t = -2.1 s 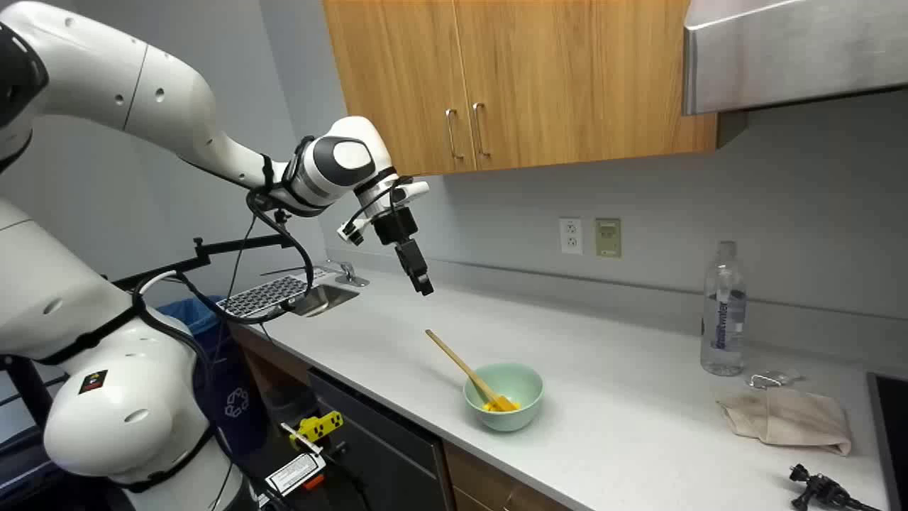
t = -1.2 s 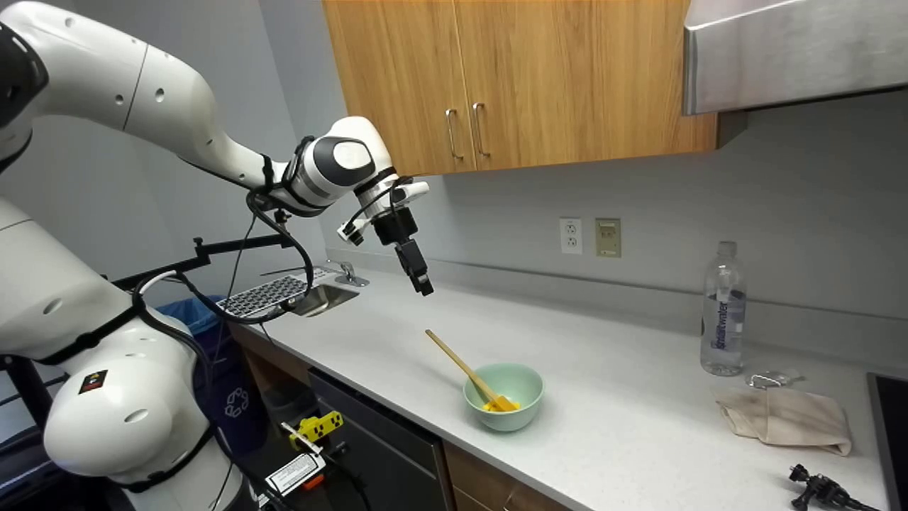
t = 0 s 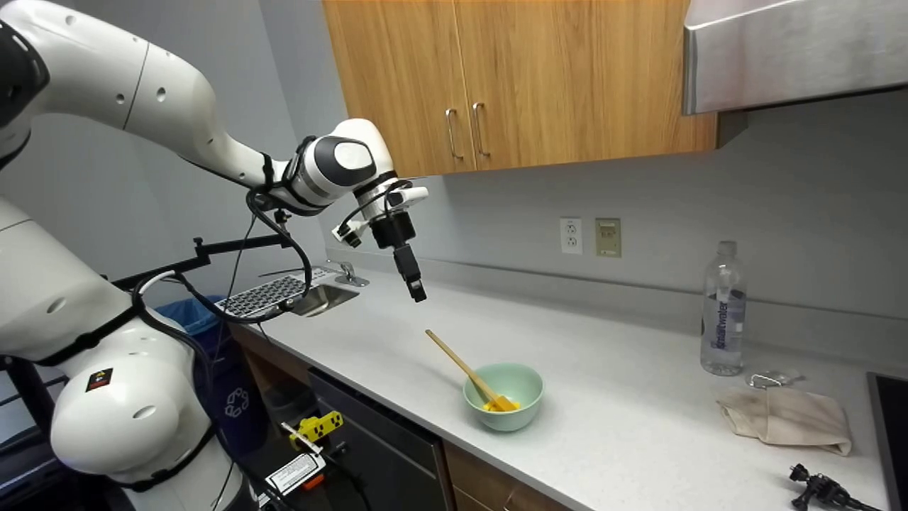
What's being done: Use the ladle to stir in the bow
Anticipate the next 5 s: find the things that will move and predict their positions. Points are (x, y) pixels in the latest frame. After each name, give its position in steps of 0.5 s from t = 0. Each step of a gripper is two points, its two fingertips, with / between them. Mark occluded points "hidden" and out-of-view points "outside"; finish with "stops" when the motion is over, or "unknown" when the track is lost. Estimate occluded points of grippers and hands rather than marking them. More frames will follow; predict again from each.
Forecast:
gripper: (422, 298)/(418, 295) (367, 279)/(373, 274) (340, 267)/(352, 263) (345, 270)/(357, 265) (371, 293)/(389, 287) (391, 308)/(413, 299) (394, 312)/(417, 302) (424, 330)/(450, 318) (433, 353)/(463, 342) (426, 354)/(456, 345) (421, 356)/(450, 349)

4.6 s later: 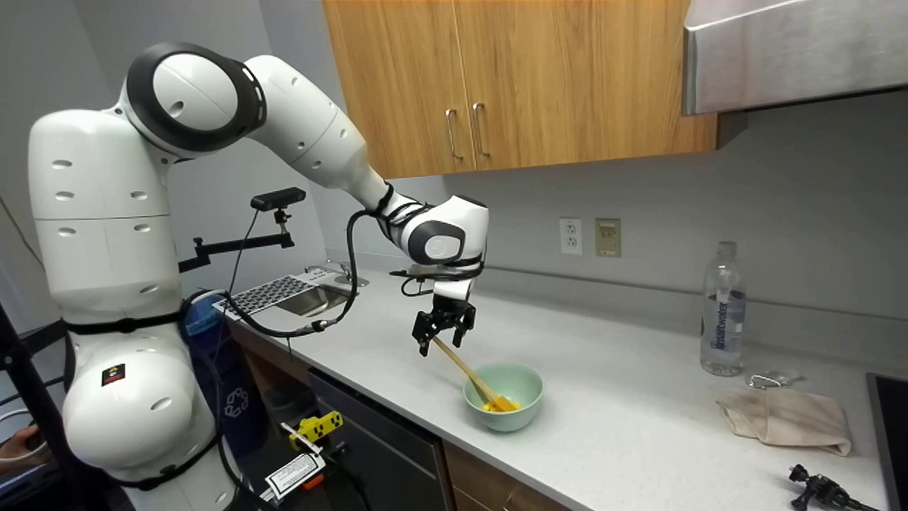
yellow spatula with wooden handle: (475, 379) (475, 379) (479, 381) (482, 382) (485, 380) (490, 376) (493, 368) (490, 366) (471, 395) stops
gripper: (425, 354)/(455, 346) (421, 357)/(448, 350) (429, 358)/(440, 355) (439, 354)/(442, 352) (448, 336)/(450, 335) (454, 333)/(457, 332) (468, 318)/(470, 316) (460, 318)/(462, 317) (435, 344)/(448, 337) (424, 350)/(449, 338) (417, 355)/(442, 343)

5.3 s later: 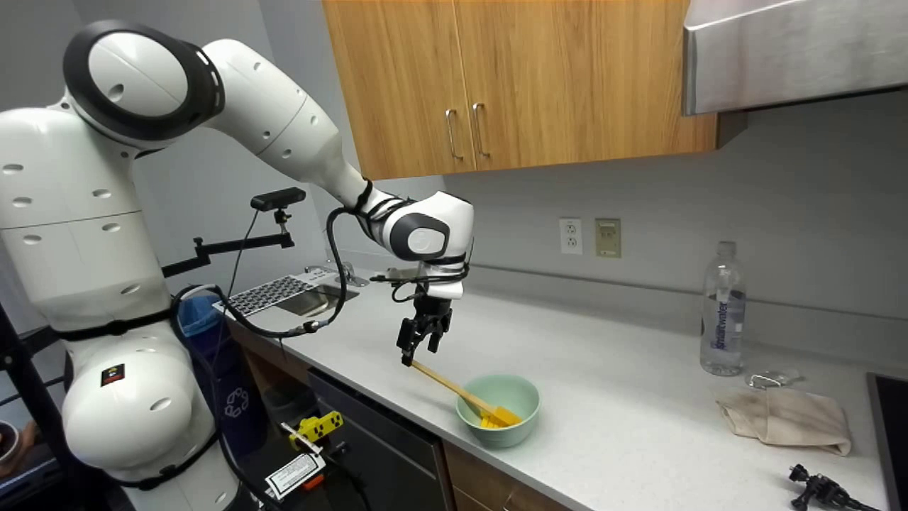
yellow spatula with wooden handle: (468, 396) (468, 396) (470, 399) (474, 395) (471, 375) (470, 366) (472, 369) (473, 371) (461, 365) (477, 363) (477, 362)
mint green bowl: (498, 410) (498, 410) (501, 416) (501, 416) (497, 403) (502, 393) stops
yellow toy blocks: (495, 419) (495, 419) (498, 426) (497, 427) (495, 412) (500, 400) (502, 401) stops
gripper: (408, 364)/(431, 351) (411, 376)/(423, 369) (416, 377)/(420, 375) (419, 369)/(423, 366) (421, 345)/(425, 342) (425, 333)/(428, 330) (438, 337)/(441, 334) (420, 340)/(424, 337) (413, 329)/(417, 326) (430, 333)/(434, 330) (434, 337)/(438, 334)

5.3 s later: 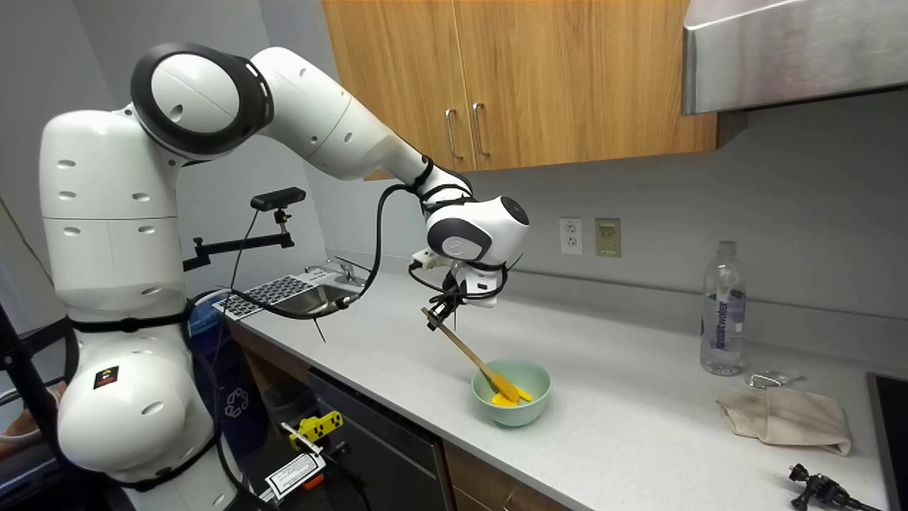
yellow spatula with wooden handle: (477, 362) (487, 354) (485, 362) (496, 367) (503, 371) (490, 368) (477, 365) (489, 366) (502, 367) (508, 359) (506, 357)
gripper: (431, 330)/(434, 327) (439, 323)/(443, 320) (438, 330)/(442, 327) (435, 337)/(439, 334) (455, 348)/(459, 345) (438, 336)/(442, 334) (433, 328)/(438, 326) (443, 338)/(448, 336) (454, 336)/(458, 334) (459, 318)/(463, 315) (454, 323)/(459, 321)

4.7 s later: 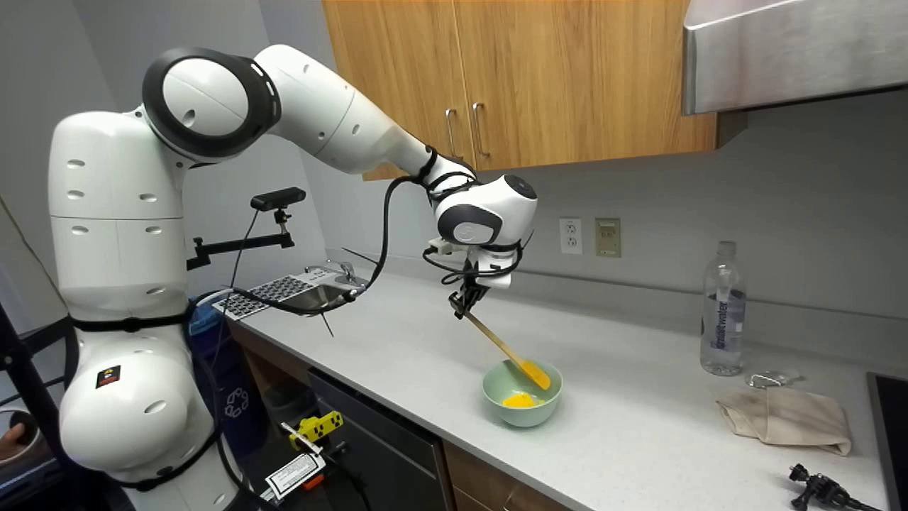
yellow spatula with wooden handle: (509, 353) (504, 361) (498, 368) (494, 373) (494, 373) (494, 373) (494, 373) (498, 371) (504, 369) stops
gripper: (458, 318)/(462, 315) (451, 330)/(455, 327) (445, 337)/(457, 330) (441, 337)/(465, 323) (448, 328)/(468, 312) (442, 328)/(461, 312) (445, 338)/(457, 327) (450, 340)/(453, 337) (452, 337)/(456, 334) (455, 328)/(458, 326) (456, 319)/(460, 316)

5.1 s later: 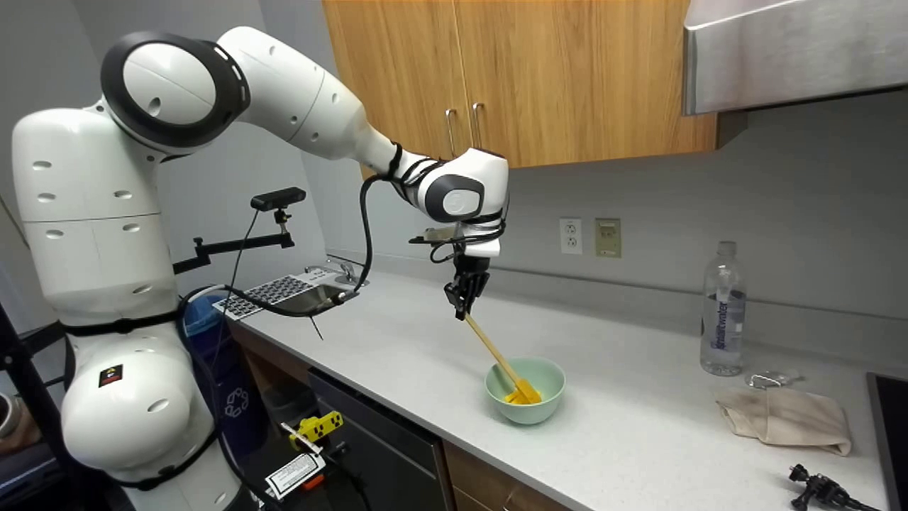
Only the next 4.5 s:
yellow spatula with wooden handle: (505, 365) (506, 360) (506, 356) (507, 352) (518, 357) (512, 358) (513, 362) (529, 365) (529, 366) (511, 369)
mint green bowl: (525, 390) (523, 390) (522, 389) (521, 389) (525, 389) (532, 390) (536, 392) (544, 394) stops
yellow toy blocks: (521, 397) (519, 397) (517, 396) (516, 396) (523, 398) (523, 397) (528, 399) (541, 402) stops
gripper: (460, 319)/(464, 316) (477, 319)/(482, 316) (479, 313)/(484, 310) (475, 304)/(480, 301) (484, 312)/(489, 309) (477, 316)/(482, 313) (472, 311)/(476, 308) (491, 316)/(495, 313) (485, 320)/(489, 317) (469, 320)/(473, 318)

